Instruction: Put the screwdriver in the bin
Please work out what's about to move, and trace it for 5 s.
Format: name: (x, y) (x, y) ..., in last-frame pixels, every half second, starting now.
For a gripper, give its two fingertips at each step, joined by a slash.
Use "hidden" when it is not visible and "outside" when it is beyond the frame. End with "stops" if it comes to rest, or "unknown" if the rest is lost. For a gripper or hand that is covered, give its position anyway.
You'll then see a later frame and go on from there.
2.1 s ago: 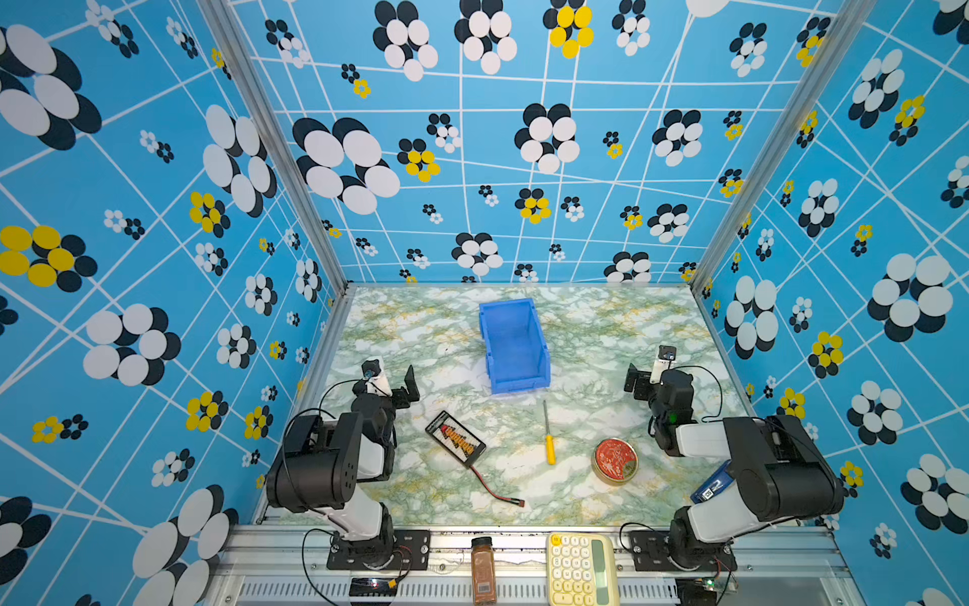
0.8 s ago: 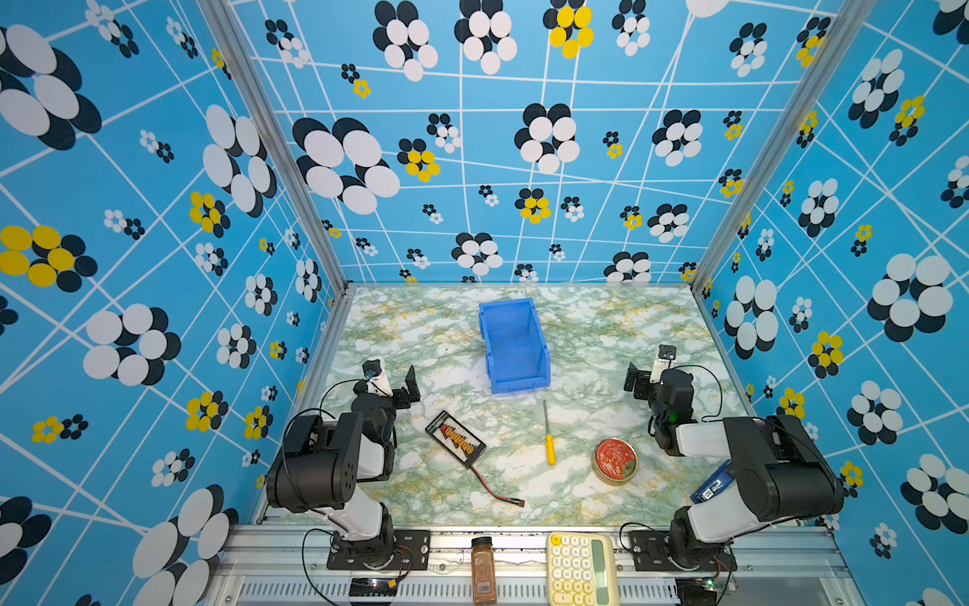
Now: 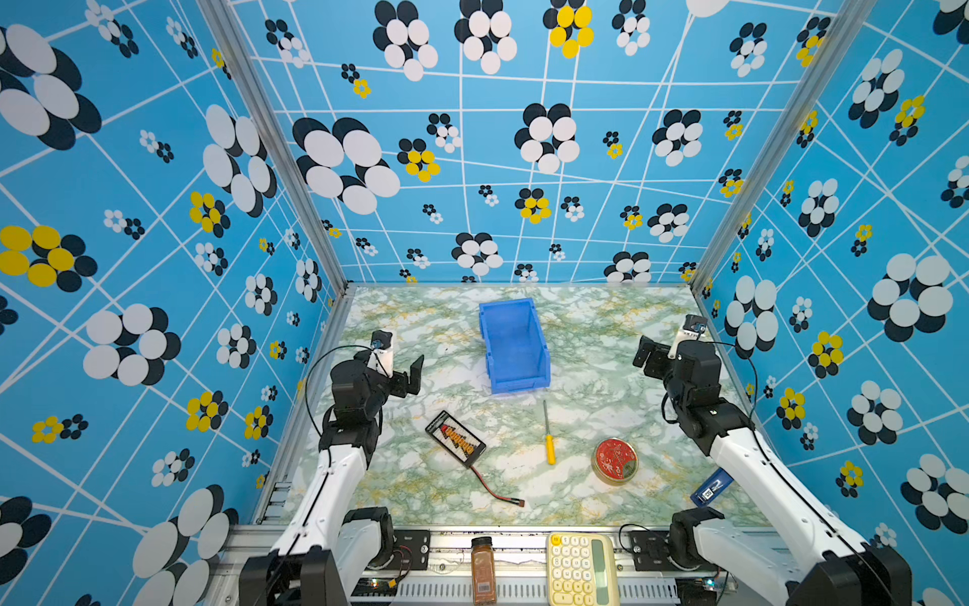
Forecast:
yellow-handled screwdriver: (548, 435) (548, 435) (548, 435) (548, 435) (548, 435) hidden hidden hidden (565, 447) (567, 440) (533, 385)
left gripper: (422, 355)/(375, 356) (433, 376)/(391, 369) (441, 395)/(403, 379) (444, 399)/(406, 382) (444, 400)/(406, 383) (444, 400)/(406, 383) (444, 400)/(406, 383) (449, 407)/(413, 388) (447, 413)/(415, 392) stops
right gripper: (640, 338)/(687, 347) (603, 384)/(647, 386) (569, 426)/(609, 423) (548, 447)/(583, 441) (541, 449)/(572, 444) (541, 451)/(569, 447) (545, 451)/(558, 450) (550, 455)/(561, 454) (560, 461)/(570, 458) (563, 455)/(573, 452) (530, 397)/(540, 394)

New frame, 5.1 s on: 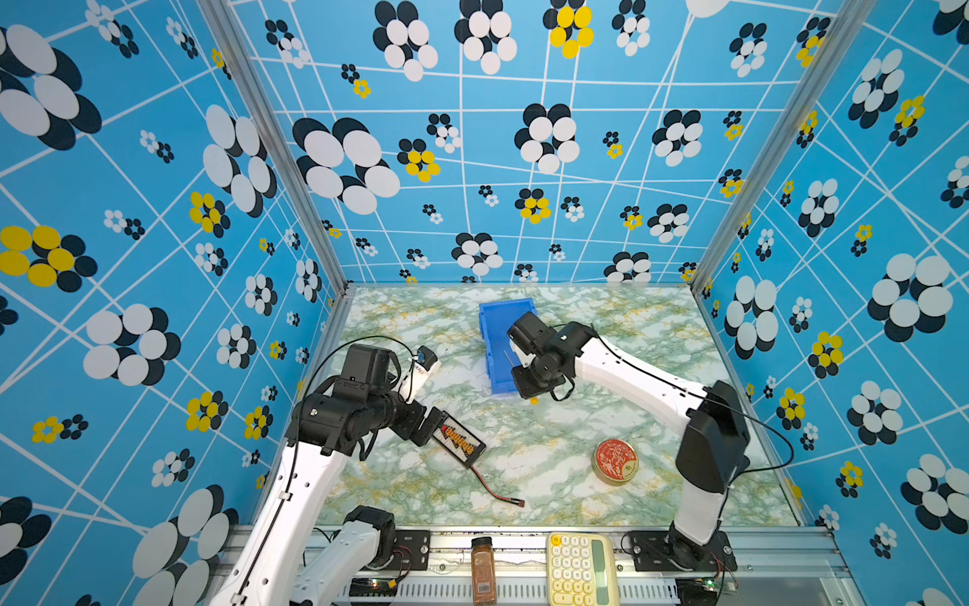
yellow-handled screwdriver: (528, 377) (519, 348) (516, 350) (510, 358) stops
left gripper: (444, 417)/(412, 395) (448, 412)/(412, 394) (447, 409)/(409, 392) (448, 408)/(409, 392) (448, 408)/(409, 392) (450, 406)/(411, 391) (449, 405)/(411, 388) (445, 390)/(406, 379) (435, 380)/(392, 379) (417, 374)/(373, 376) (414, 367)/(370, 370)
right gripper: (525, 389)/(536, 386) (518, 361)/(528, 356) (513, 362)/(524, 358) (509, 368)/(519, 364) (505, 368)/(525, 361) (512, 355)/(543, 346) (551, 361)/(588, 354) (589, 381)/(630, 380) (607, 368)/(649, 370) (630, 371)/(674, 376) (633, 366)/(677, 373)

